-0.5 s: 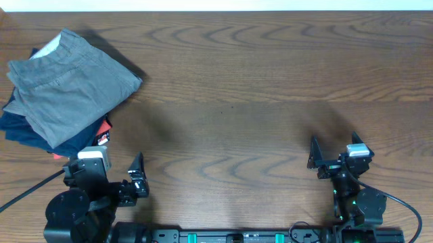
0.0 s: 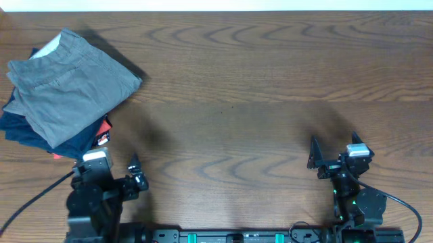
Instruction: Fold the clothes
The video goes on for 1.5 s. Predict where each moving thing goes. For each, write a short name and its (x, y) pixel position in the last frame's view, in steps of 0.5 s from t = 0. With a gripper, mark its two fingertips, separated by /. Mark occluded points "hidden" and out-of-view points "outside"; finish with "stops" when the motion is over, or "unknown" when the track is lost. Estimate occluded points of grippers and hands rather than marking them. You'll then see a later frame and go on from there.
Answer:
robot's left gripper: (98, 161)/(137, 154) (108, 142)/(142, 136) stops

